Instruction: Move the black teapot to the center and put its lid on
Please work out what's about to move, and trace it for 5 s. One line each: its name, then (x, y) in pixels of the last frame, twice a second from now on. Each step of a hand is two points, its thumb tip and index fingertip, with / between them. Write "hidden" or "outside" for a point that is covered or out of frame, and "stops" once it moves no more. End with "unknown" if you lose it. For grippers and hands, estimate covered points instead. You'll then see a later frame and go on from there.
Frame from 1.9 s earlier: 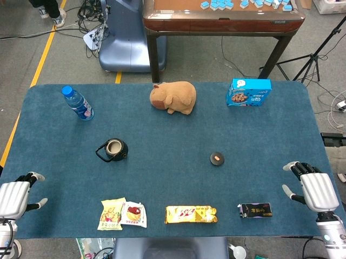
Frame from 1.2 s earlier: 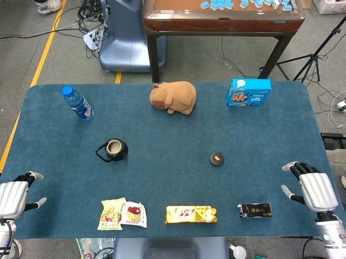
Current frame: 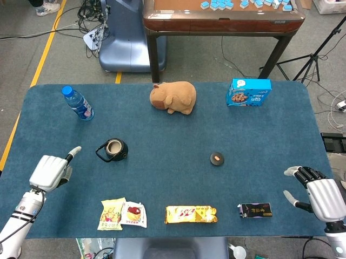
black teapot: (114, 150) (114, 150) (114, 150) (114, 150) (114, 150) (113, 150) (113, 151) (110, 151) (108, 154) (107, 156) (107, 157)
left robot hand: (71, 168)/(80, 147) (82, 166)/(92, 147) (90, 166)/(100, 147) (95, 166)/(105, 149) (96, 167)/(106, 151) (94, 167)/(103, 153) (92, 166)/(99, 153) (90, 167)/(97, 154) (92, 169)/(98, 159) (95, 171)/(101, 160) (95, 171)/(103, 154)

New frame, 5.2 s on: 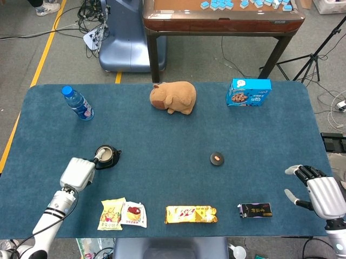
left robot hand: (94, 171)/(104, 150) (99, 173)/(112, 155) (101, 171)/(116, 154) (100, 169)/(111, 154) (96, 169)/(102, 158) (98, 169)/(104, 158) (99, 168)/(105, 158) (100, 168)/(106, 158) (103, 168)/(108, 159) stops

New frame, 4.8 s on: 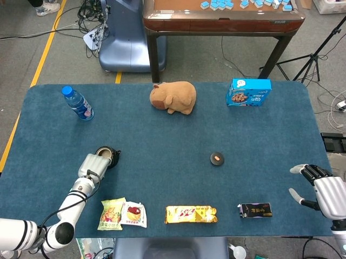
black teapot: (107, 158) (107, 161) (107, 165) (108, 169) (110, 172) (113, 174) (117, 171) (126, 167) (136, 161) (146, 155) (155, 156)
left robot hand: (104, 168)/(110, 160) (104, 167)/(110, 159) (104, 167)/(110, 160) (105, 167)/(109, 160) (107, 167)/(111, 160) (110, 166)/(114, 158) (114, 166)/(118, 156) (123, 162)/(126, 151) (133, 157)/(135, 144) (143, 151)/(146, 140) (152, 151)/(155, 139)
right robot hand: (290, 189)/(290, 171) (290, 189)/(291, 171) (291, 188)/(291, 170) (291, 188)/(292, 170) (292, 188)/(293, 169) (292, 188)/(293, 169) (292, 188)/(294, 169) (293, 187)/(294, 169) (295, 186)/(296, 168) (296, 185)/(297, 167) (297, 185)/(299, 167)

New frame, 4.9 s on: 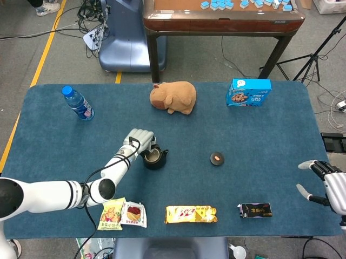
left robot hand: (152, 151)/(155, 139) (155, 151)/(158, 140) (157, 152)/(160, 141) (154, 151)/(158, 140) (151, 150)/(156, 137) (149, 149)/(157, 135) (147, 150)/(156, 134) (134, 150)/(144, 133) (115, 149)/(125, 132) (91, 155)/(100, 137) (64, 172)/(71, 150)
right robot hand: (297, 185)/(299, 167) (297, 185)/(299, 167) (297, 185)/(299, 167) (297, 185)/(298, 167) (296, 185)/(298, 167) (296, 186)/(298, 168) (296, 186)/(297, 168) (294, 186)/(295, 168) (292, 185)/(293, 168) (291, 185)/(292, 167) (289, 185)/(290, 167)

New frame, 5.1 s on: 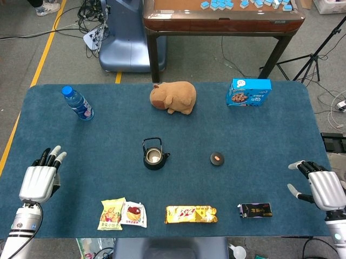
left robot hand: (58, 175)/(65, 153) (44, 192)/(51, 170) (31, 197)/(39, 176) (23, 199)/(31, 177) (20, 200)/(27, 178) (22, 202)/(30, 180) (22, 203)/(30, 181) (21, 203)/(30, 182) (21, 204)/(30, 182) (19, 203)/(29, 182) (18, 203)/(28, 182)
right robot hand: (288, 185)/(289, 167) (284, 180)/(285, 165) (271, 174)/(271, 156) (252, 165)/(249, 143) (230, 166)/(221, 143) (226, 168)/(215, 147) (226, 169)/(215, 147) (224, 169)/(213, 147) (222, 168)/(211, 147) stops

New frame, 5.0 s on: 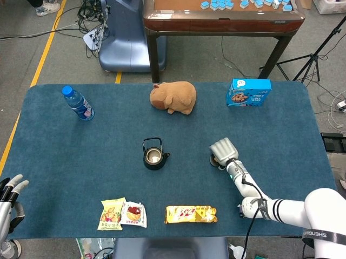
round black teapot lid: (216, 160) (212, 158) (201, 154) (183, 153) (166, 154) (157, 156) (153, 155) stops
left robot hand: (18, 203)/(28, 182) (18, 202)/(28, 181) (16, 202)/(26, 181) (14, 203)/(23, 182) (11, 204)/(21, 183) (9, 205)/(18, 183) (6, 205)/(15, 183) stops
right robot hand: (220, 167)/(211, 149) (216, 166)/(208, 147) (204, 162)/(196, 142) (187, 161)/(178, 141) (171, 162)/(161, 142) (162, 164)/(151, 144) (158, 163)/(147, 143) stops

